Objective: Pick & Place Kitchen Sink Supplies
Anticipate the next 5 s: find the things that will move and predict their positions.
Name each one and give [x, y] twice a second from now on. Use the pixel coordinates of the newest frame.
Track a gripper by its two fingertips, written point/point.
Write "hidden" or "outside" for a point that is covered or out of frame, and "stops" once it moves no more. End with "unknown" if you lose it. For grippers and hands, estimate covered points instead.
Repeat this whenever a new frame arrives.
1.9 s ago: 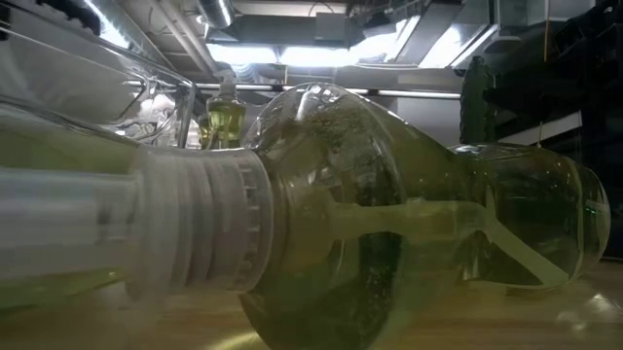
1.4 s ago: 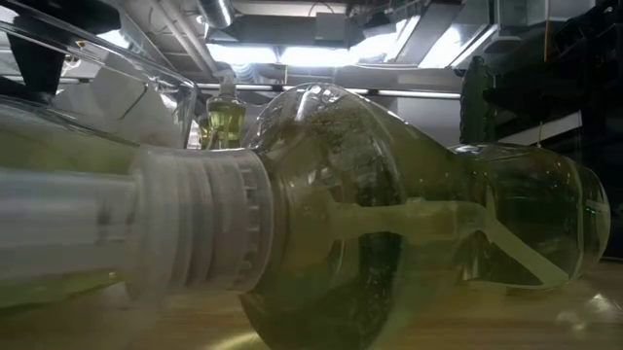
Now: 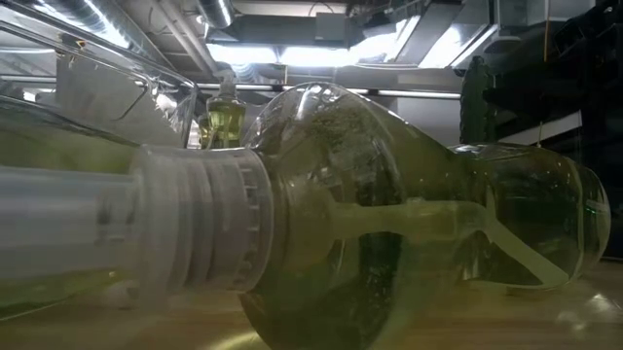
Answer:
robot's left gripper: outside [396, 32]/[403, 23] [423, 84]/[430, 89] [482, 121]/[482, 133] [482, 149]/[480, 164] [492, 157]/[489, 168] [514, 172]/[513, 182] [493, 222]/[494, 229] [395, 245]/[391, 247] [330, 258]/[325, 258] [345, 257]/[345, 262]

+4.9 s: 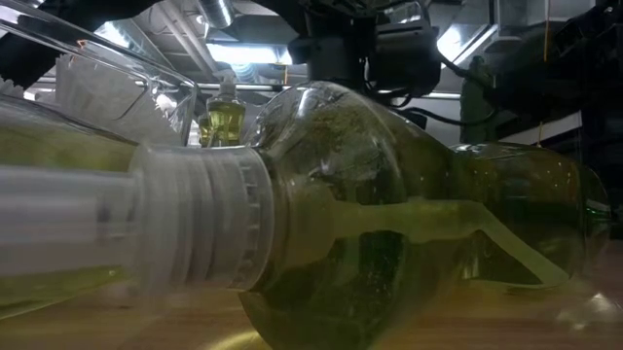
white paper coffee filters: [115, 115] [115, 115] [115, 115] [115, 115] [115, 115] [115, 115] [125, 117] [177, 127] [229, 138] stops
clear plastic bin: [88, 136] [88, 136] [88, 136] [88, 136] [88, 136] [88, 136] [92, 137] [117, 140] [141, 144] [144, 146] [146, 148]
robot's left gripper: [341, 257]/[340, 261] [349, 257]/[350, 263] [351, 257]/[353, 262] [335, 175]/[334, 178] [253, 47]/[245, 40] outside outside outside [77, 106]/outside [92, 48]/[14, 26] outside

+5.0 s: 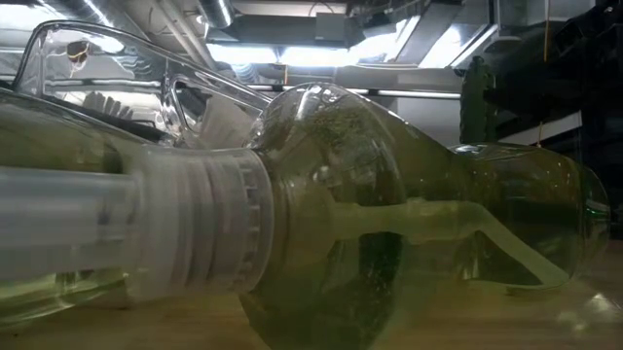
yellow dish soap bottle: [88, 209] [88, 209] [88, 209] [88, 209] [92, 206] [95, 194] [93, 142] [116, 116] [126, 108] [204, 105] [222, 105]
white paper coffee filters: [229, 138] [229, 138] [229, 138] [229, 138] [229, 138] [222, 138] [187, 136] hidden hidden [128, 142] [116, 142]
clear plastic bin: [146, 148] [146, 148] [146, 148] [146, 148] [149, 149] [145, 151] [118, 155] [100, 157] [96, 158] [91, 160] [84, 161]
robot's left gripper: outside outside outside outside outside outside outside outside outside outside [215, 22]/[214, 11]

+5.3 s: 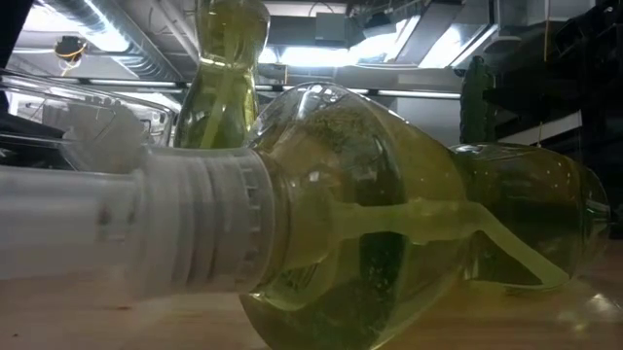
yellow dish soap bottle: [220, 105] [208, 105] [208, 105] [208, 105] [208, 105] [208, 105] [213, 74] [187, 41] [178, 63] [172, 131] [174, 147]
robot's left gripper: [213, 27]/outside outside outside [183, 9]/outside outside [267, 6]/outside outside outside outside [192, 74]/[199, 73] [183, 94]/[197, 92]

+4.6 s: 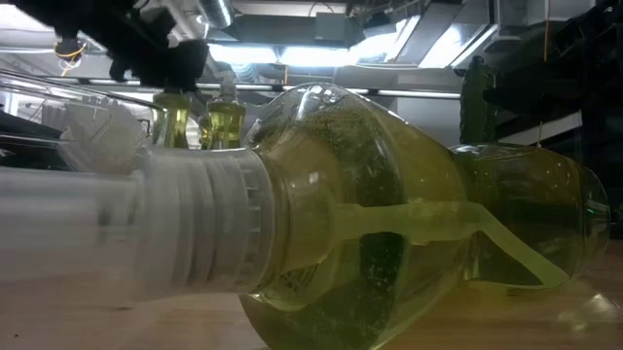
robot's left gripper: [188, 85]/[195, 85] [181, 91]/[199, 90] [178, 80]/[198, 80] [180, 66]/[199, 63] [153, 46]/[175, 47] outside outside outside [247, 4]/outside [195, 70]/[206, 7] [206, 174]/[243, 88]

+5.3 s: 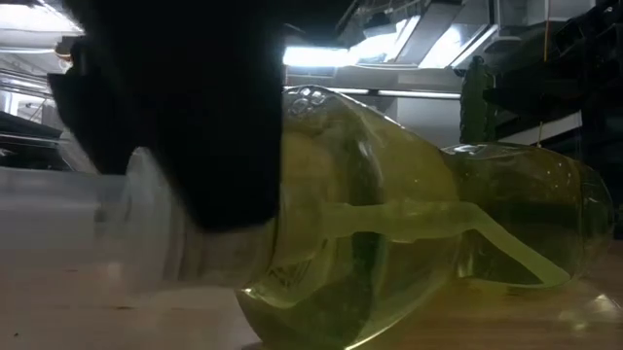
yellow dish soap bottle: [333, 218] [355, 216] [342, 174] [329, 133] [306, 115] [279, 81] [251, 48] [228, 47] [204, 45] [184, 43] [179, 42]
robot's left gripper: [214, 235]/[268, 161] [175, 280]/[178, 275] [156, 106]/[153, 95] [211, 20]/[215, 1] [251, 22]/[258, 7] [221, 17]/[227, 6] outside outside outside outside outside

